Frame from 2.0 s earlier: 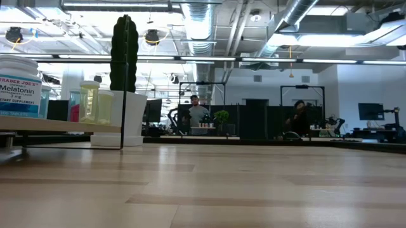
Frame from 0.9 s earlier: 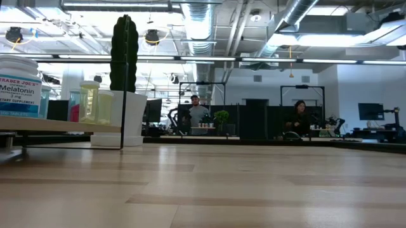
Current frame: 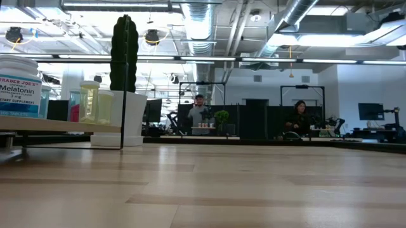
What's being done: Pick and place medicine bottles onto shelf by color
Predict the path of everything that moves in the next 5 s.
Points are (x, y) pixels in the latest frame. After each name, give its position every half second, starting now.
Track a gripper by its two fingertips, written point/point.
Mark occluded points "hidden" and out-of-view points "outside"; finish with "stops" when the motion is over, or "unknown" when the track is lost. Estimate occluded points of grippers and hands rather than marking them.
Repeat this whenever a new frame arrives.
robot's right gripper: outside outside outside outside outside outside outside outside outside outside outside/(318, 5)

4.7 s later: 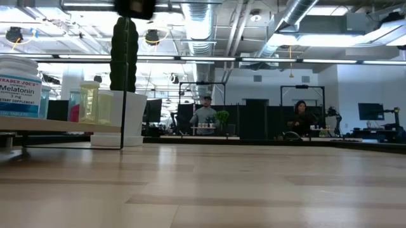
robot's right gripper: outside (322, 2)/(315, 24) (326, 9)/(313, 34) (336, 21)/(317, 48) (331, 51)/(319, 75) (332, 62)/(322, 86) (334, 73)/(325, 95) (335, 74)/(325, 96) (335, 75)/(325, 97) stops

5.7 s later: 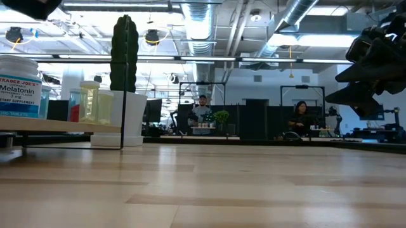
robot's left gripper: outside outside outside outside outside outside outside outside (96, 13)/outside (98, 28)/(88, 21) (98, 46)/(88, 46)

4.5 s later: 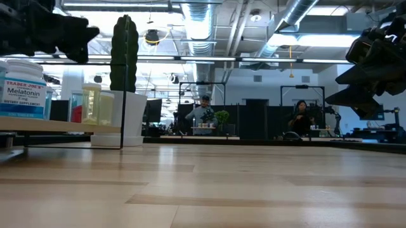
robot's left gripper: (98, 28)/(88, 21) (98, 46)/(88, 46) (98, 46)/(88, 44) (98, 46)/(88, 44) (98, 46)/(88, 44) (98, 45)/(88, 43) (99, 22)/(90, 16) (108, 30)/(106, 26) (107, 41)/(109, 37) (108, 48)/(109, 44) (109, 57)/(109, 54)
robot's right gripper: (336, 80)/(327, 101) (336, 80)/(327, 101) (337, 82)/(327, 102) (321, 68)/(317, 88) (306, 65)/(309, 82) (313, 68)/(320, 82) (318, 72)/(326, 86) (329, 76)/(339, 88) (334, 77)/(346, 89) stops

